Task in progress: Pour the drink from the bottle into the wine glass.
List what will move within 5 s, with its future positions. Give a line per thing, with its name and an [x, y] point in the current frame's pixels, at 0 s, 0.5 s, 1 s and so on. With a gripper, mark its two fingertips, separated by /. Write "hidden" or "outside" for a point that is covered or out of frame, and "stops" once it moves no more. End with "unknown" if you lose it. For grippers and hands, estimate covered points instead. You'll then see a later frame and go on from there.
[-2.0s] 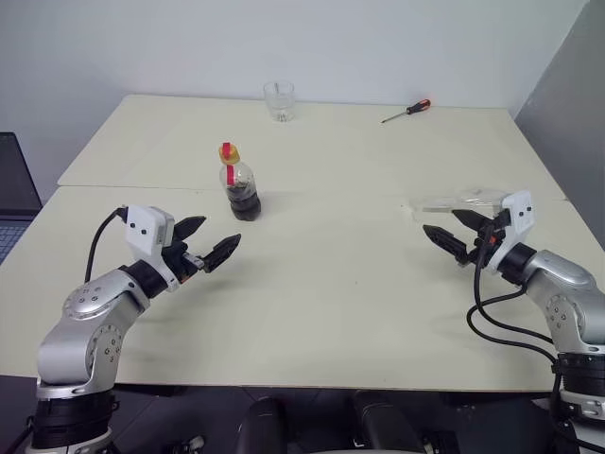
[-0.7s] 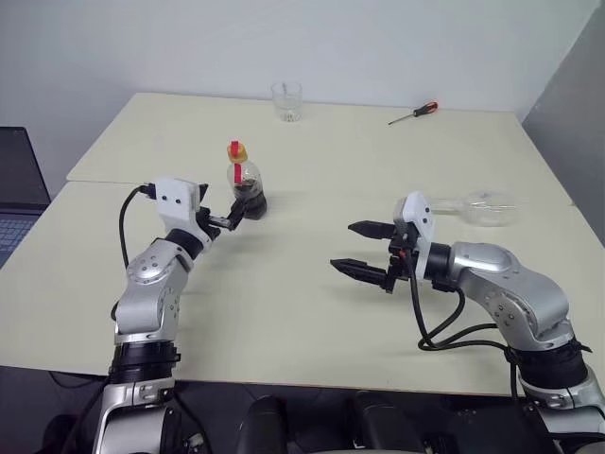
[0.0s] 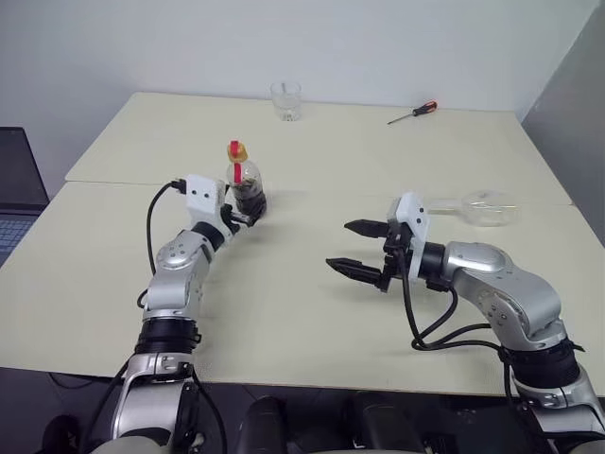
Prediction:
plastic bottle of dark drink: [247, 184] [250, 181] [251, 177] [251, 177] [256, 178] [260, 180] [310, 207] [341, 232] [348, 233] stops
yellow bottle cap with red tape: [236, 149] [243, 149] [242, 146] [243, 146] [251, 147] [255, 149] [313, 176] [351, 199] [358, 202] [362, 202] [357, 199]
left gripper: [228, 184]/[264, 199] [234, 175]/[273, 184] [237, 173]/[277, 182] [236, 163]/[276, 167] [245, 165]/[277, 169] [249, 166]/[278, 171] [308, 190]/[333, 203] [347, 216]/[366, 234] [355, 217]/[374, 235] stops
right gripper: [325, 260]/[343, 225] [326, 256]/[345, 222] [329, 254]/[350, 222] [330, 254]/[351, 222] [333, 255]/[354, 222] [336, 240]/[360, 209] [347, 201]/[377, 166] [337, 217]/[366, 175] [342, 209]/[374, 181] [349, 199]/[376, 184] [361, 190]/[370, 185]

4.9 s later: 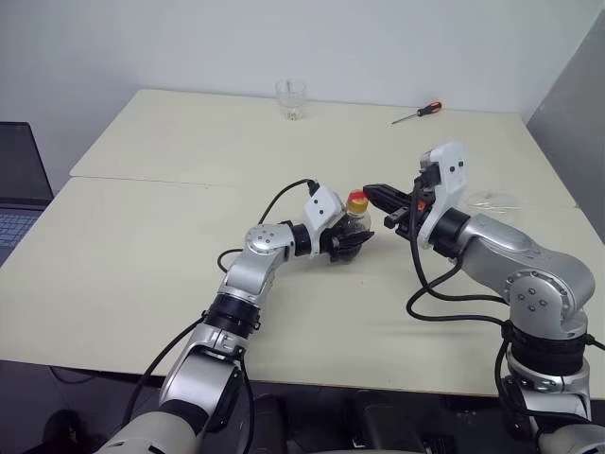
plastic bottle of dark drink: [351, 231] [350, 229] [349, 228] [349, 230] [349, 237] [349, 242] [356, 239] [368, 237] [371, 240] stops
yellow bottle cap with red tape: [357, 200] [357, 198] [356, 197] [355, 199] [353, 206] [353, 210] [363, 206] [379, 207] [382, 212] stops
left gripper: [356, 214]/[374, 233] [355, 212]/[373, 231] [354, 211]/[372, 229] [355, 213]/[372, 232] [358, 221]/[373, 240] [360, 226]/[373, 247] [370, 225]/[381, 246] [382, 226]/[392, 246] [385, 230]/[395, 250] stops
right gripper: [363, 188]/[369, 185] [353, 197]/[375, 183] [349, 198]/[368, 187] [350, 201]/[365, 192] [355, 208]/[364, 199] [392, 195]/[398, 181] [398, 204]/[426, 187] [375, 216]/[419, 206] [372, 209]/[414, 205] [371, 209]/[401, 206] [373, 210]/[397, 202]

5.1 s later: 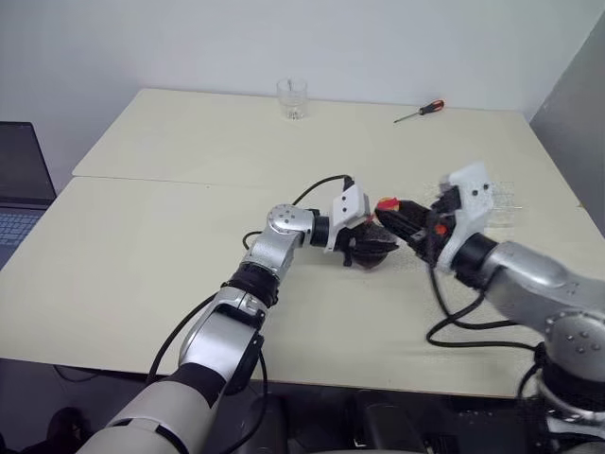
plastic bottle of dark drink: [376, 237] [367, 244] [369, 249] [374, 245] [379, 246] [382, 249] [379, 247] [378, 248] [381, 249] [383, 248] [378, 246]
yellow bottle cap with red tape: [388, 208] [377, 216] [379, 220] [384, 216] [389, 217] [392, 218] [389, 217] [389, 218] [392, 219] [394, 217] [387, 215]
left gripper: [389, 227]/[399, 247] [379, 233]/[390, 253] [382, 237]/[392, 258] [388, 234]/[398, 254] [392, 236]/[403, 256] [394, 237]/[405, 258] [391, 236]/[402, 256] [391, 236]/[402, 257] [394, 237]/[405, 258] [397, 237]/[407, 257] [391, 234]/[402, 254]
right gripper: [374, 210]/[399, 201] [371, 223]/[382, 203] [374, 237]/[382, 208] [420, 215]/[436, 180] [387, 199]/[429, 181] [372, 197]/[418, 186] [367, 191]/[410, 184] [367, 192]/[408, 184] [372, 217]/[413, 205] [385, 227]/[426, 211] [392, 233]/[431, 214]

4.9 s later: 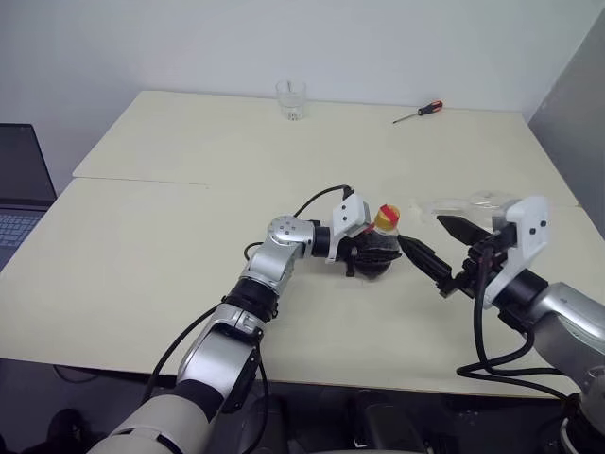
right gripper: [397, 236]/[437, 217] [372, 222]/[410, 204] [373, 217]/[412, 201] [377, 213]/[416, 198] [384, 221]/[423, 202] [370, 212]/[410, 196] [365, 202]/[406, 188] [368, 208]/[407, 196] [382, 221]/[420, 211] [390, 227]/[428, 215] [377, 217]/[416, 203]

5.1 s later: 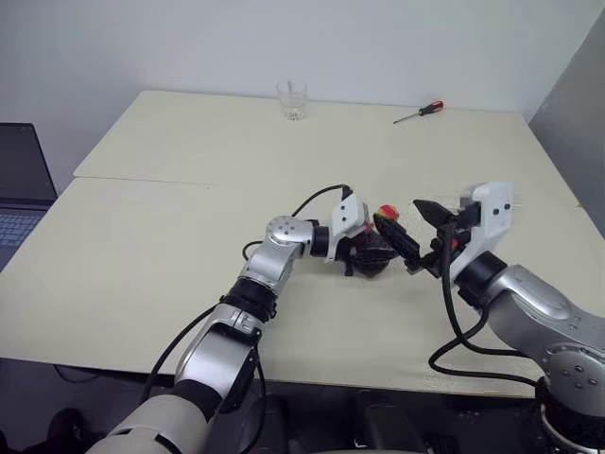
right gripper: [373, 214]/[413, 201] [369, 204]/[409, 194] [369, 203]/[409, 193] [388, 222]/[427, 211] [392, 236]/[430, 222] [374, 222]/[412, 206] [365, 210]/[404, 196] [368, 207]/[407, 194] [372, 212]/[410, 200] [378, 220]/[415, 207] [380, 228]/[417, 213]

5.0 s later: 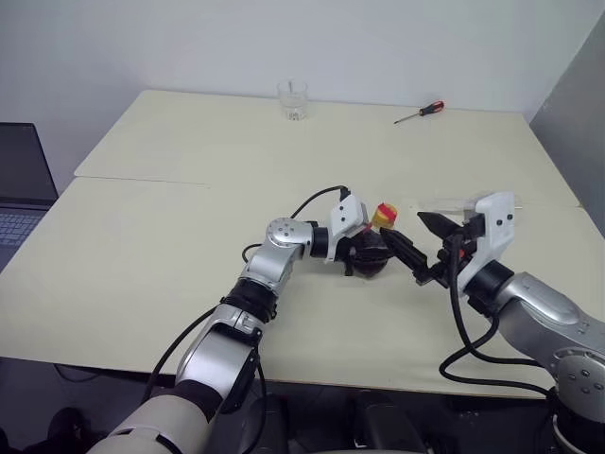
plastic bottle of dark drink: [374, 245] [373, 245] [372, 244] [373, 242] [373, 241] [368, 242] [369, 242] [357, 234] [320, 200] [241, 172] [190, 188]
yellow bottle cap with red tape: [385, 215] [384, 214] [384, 213] [385, 211] [385, 208] hidden [395, 95] [292, 203] hidden [408, 201] hidden
left gripper: [387, 232]/[397, 253] [386, 232]/[396, 253] [385, 231]/[396, 251] [386, 229]/[397, 250] [386, 228]/[397, 249] [379, 228]/[390, 248] [380, 228]/[392, 248] [367, 219]/[381, 237] [318, 185]/[340, 199] [232, 158]/[259, 166] [176, 174]/[204, 177]
right gripper: [380, 228]/[417, 213] [368, 218]/[405, 201] [367, 217]/[402, 200] [366, 212]/[402, 196] [371, 211]/[391, 199] [375, 205]/[380, 202] [395, 198]/[399, 195] [397, 200]/[401, 197] [401, 192]/[404, 189] [360, 205]/[363, 201] [317, 223]/[331, 209]

